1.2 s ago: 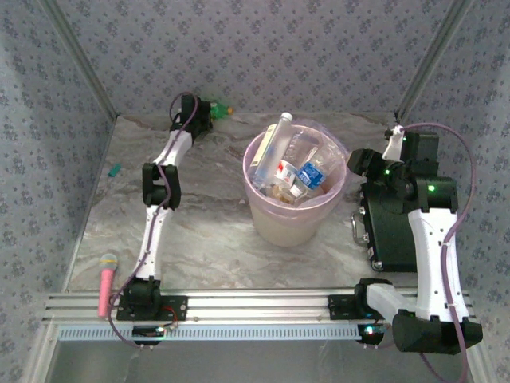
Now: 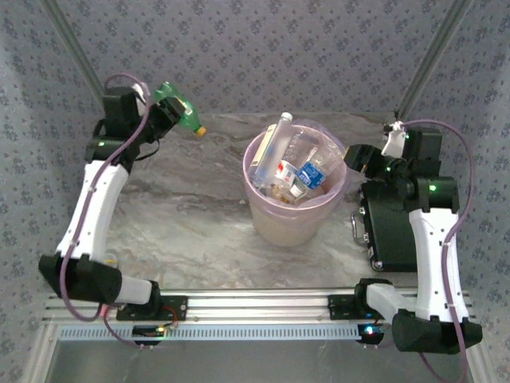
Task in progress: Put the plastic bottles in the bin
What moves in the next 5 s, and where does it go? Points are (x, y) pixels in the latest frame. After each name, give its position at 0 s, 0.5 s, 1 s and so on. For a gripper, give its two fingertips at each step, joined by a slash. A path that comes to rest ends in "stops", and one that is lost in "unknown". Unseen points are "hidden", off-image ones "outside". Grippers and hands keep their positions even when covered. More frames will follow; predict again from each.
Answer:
green plastic bottle: (180, 108) (231, 128) (277, 146) (291, 171) (291, 192) (290, 193) (288, 194) (281, 196) (264, 201) (251, 205) (253, 206)
pink-rimmed waste bin: (296, 183) (296, 183) (296, 183) (296, 183) (296, 183) (296, 183) (296, 183) (289, 185) (272, 189) (258, 193) (257, 193)
robot's left gripper: (173, 118)/(182, 108) (216, 131)/(228, 130) (271, 143)/(282, 147) (278, 166)/(291, 172) (283, 163)/(295, 170) (293, 169)/(301, 173) (279, 154)/(294, 159) (193, 152)/(215, 151) (160, 183)/(185, 177) (146, 193)/(171, 185) (139, 198)/(165, 189)
robot's right gripper: (348, 154)/(362, 161) (343, 149)/(358, 155) (342, 149)/(357, 155) (343, 149)/(359, 155) (341, 147)/(356, 152) (331, 141)/(341, 143) (341, 132)/(355, 137) (345, 151)/(355, 156) (317, 150)/(324, 153) (281, 142)/(289, 146) (317, 132)/(342, 140)

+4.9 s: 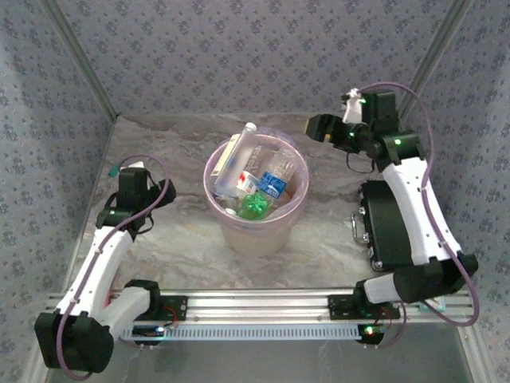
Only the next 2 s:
robot's left gripper: (141, 196)/(166, 187) (129, 201)/(158, 192) (138, 189)/(166, 185) (137, 183)/(165, 178) (139, 184)/(167, 180)
robot's right gripper: (308, 128)/(327, 136) (326, 165)/(355, 165) (330, 170)/(358, 167) (334, 168)/(362, 165) (336, 181)/(363, 179)

